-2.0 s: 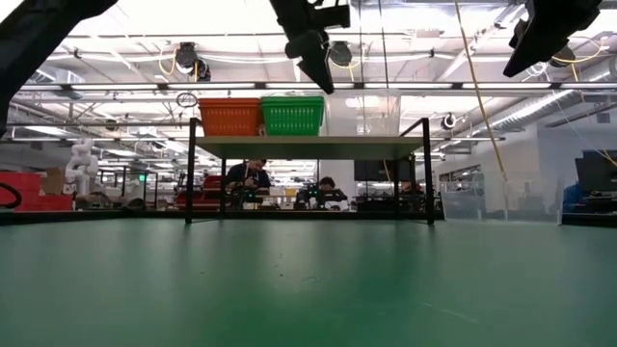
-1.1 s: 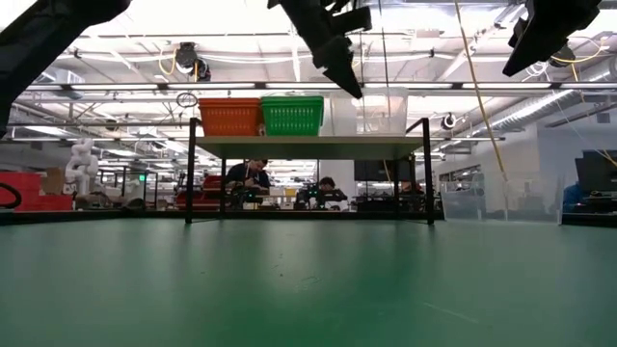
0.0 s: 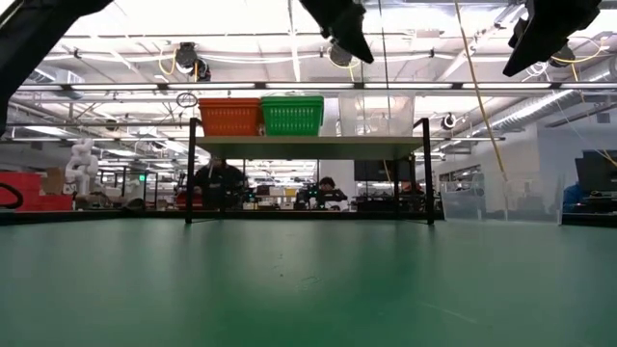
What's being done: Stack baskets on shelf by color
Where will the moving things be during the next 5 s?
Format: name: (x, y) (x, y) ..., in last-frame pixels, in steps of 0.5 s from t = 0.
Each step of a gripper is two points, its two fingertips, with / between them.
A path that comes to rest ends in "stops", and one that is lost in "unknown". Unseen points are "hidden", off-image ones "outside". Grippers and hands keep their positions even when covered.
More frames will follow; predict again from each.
robot's left gripper: (371, 59)/(374, 61) (470, 33)/(466, 33) outside outside outside outside outside outside (610, 198)/(608, 201) (350, 156)/(349, 156) (314, 191)/(313, 191)
robot's right gripper: (511, 66)/(508, 69) (479, 62)/(478, 63) (442, 33)/(443, 36) (455, 88)/(455, 90) (465, 106)/(466, 108) (463, 83)/(463, 86) (464, 77)/(464, 80) (464, 77)/(464, 80) (464, 76)/(464, 79) (461, 40)/(460, 43) (499, 60)/(490, 60)

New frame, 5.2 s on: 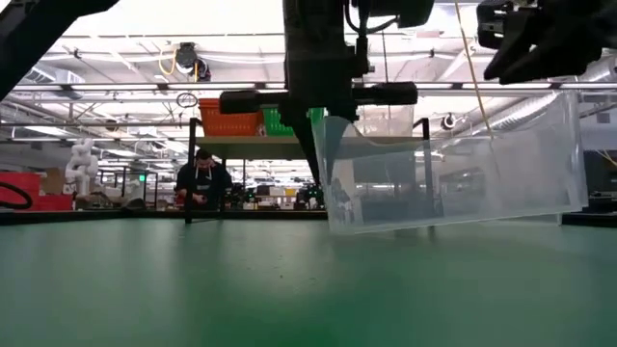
clear plastic bin: (451, 170) (443, 189) (452, 171) (457, 126) (441, 13) (407, 52) (379, 86) (378, 102) (377, 108) stops
robot's left gripper: (320, 192)/(317, 193) (332, 194)/(310, 195) (344, 157)/(318, 165) (290, 62)/(289, 64) (244, 88)/(245, 89) (278, 125)/(278, 125) (282, 120)/(283, 120) (283, 119)/(283, 119) (282, 119)/(283, 120) (285, 116)/(286, 116) (287, 113)/(288, 114)
robot's right gripper: (500, 76)/(488, 73) (525, 128)/(502, 120) (527, 179)/(505, 173) (576, 97)/(575, 97) outside (369, 34)/(369, 34) (383, 71)/(383, 71) (385, 82)/(384, 82) (379, 56)/(379, 58) (385, 43)/(386, 44) (380, 74)/(383, 68)

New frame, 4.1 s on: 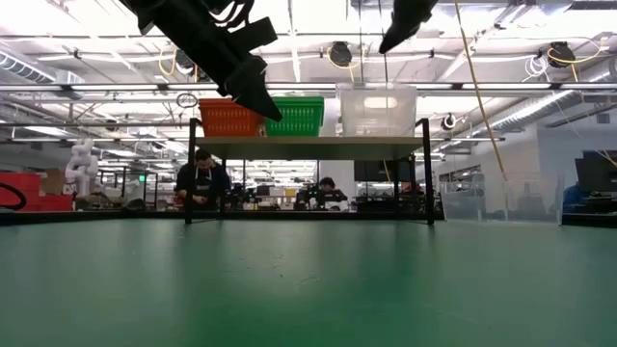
clear plastic bin: (377, 109) (377, 109) (376, 109) (376, 109) (376, 109) (376, 109) (377, 109) (374, 108) (372, 93) (374, 71) (376, 76)
robot's right gripper: (382, 48)/(382, 50) (380, 42)/(382, 40) (380, 76)/(384, 70) (378, 77)/(380, 74) (372, 55)/(373, 53) (387, 58)/(393, 59) (394, 77)/(401, 78) (398, 83)/(401, 83) (387, 69)/(387, 69) (399, 57)/(399, 57) (400, 69)/(400, 69)

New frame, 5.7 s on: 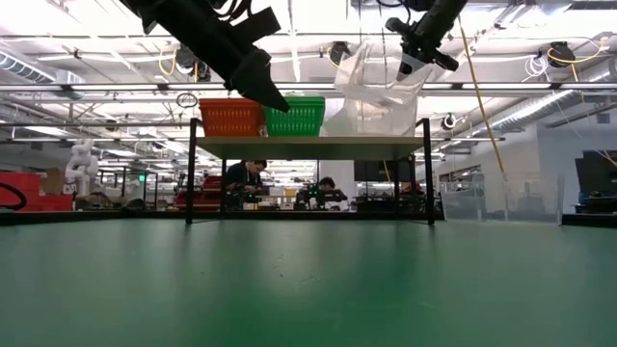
clear plastic bin: (380, 82) (375, 107) (375, 107) (377, 106) (378, 105) (381, 99) (379, 99) (375, 106) (374, 107) (372, 107) (368, 107)
robot's left gripper: (290, 110)/(291, 110) (290, 110)/(291, 110) (288, 113)/(288, 114) (289, 111)/(290, 111) (290, 111)/(290, 111) (290, 110)/(290, 111) (290, 110)/(290, 111) (316, 86)/(317, 86) (447, 120)/(462, 124) (510, 118)/(531, 121) (502, 157)/(521, 163)
robot's right gripper: (401, 73)/(401, 73) (391, 78)/(396, 81) (388, 33)/(389, 42) (386, 77)/(383, 79) (385, 79)/(385, 79) (388, 55)/(388, 55) (374, 72)/(374, 72) (391, 28)/(393, 33) (432, 7)/(429, 17) outside outside

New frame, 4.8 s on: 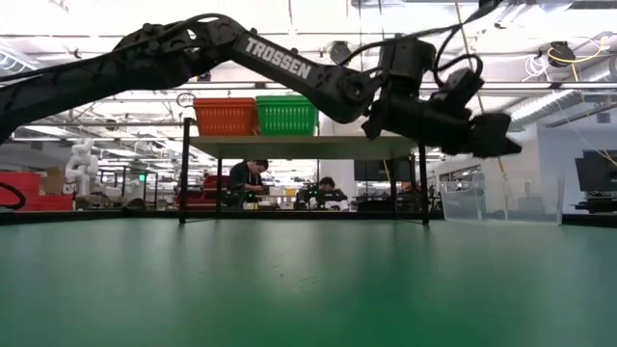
clear plastic bin: (502, 199) (502, 199) (502, 199) (497, 194) (491, 189) (485, 184) (457, 192) (445, 194) (443, 192) (456, 147) (423, 44)
robot's left gripper: (506, 142)/(526, 144) (498, 154)/(515, 162) (491, 170)/(507, 180) (508, 179)/(511, 181) (535, 162)/(535, 163) (519, 152)/(519, 152) (469, 149)/(469, 148) (526, 96)/(562, 77) (511, 172)/(538, 169) (504, 103)/(505, 103) outside

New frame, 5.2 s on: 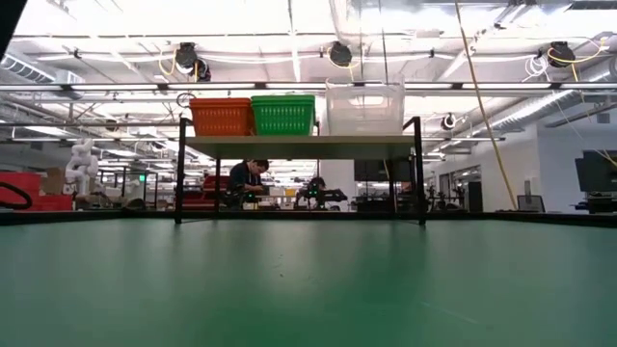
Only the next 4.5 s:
clear plastic bin: (405, 0) (366, 28) (363, 62) (365, 73) (364, 76) (368, 89) (367, 90) (358, 97) stops
robot's left gripper: outside outside (377, 37)/(377, 37) (378, 49)/(378, 49) (373, 51)/(377, 49) (369, 35)/(375, 32) (375, 46)/(375, 41) (371, 117)/(375, 120) (376, 60)/(380, 61) (321, 39)/(324, 42)

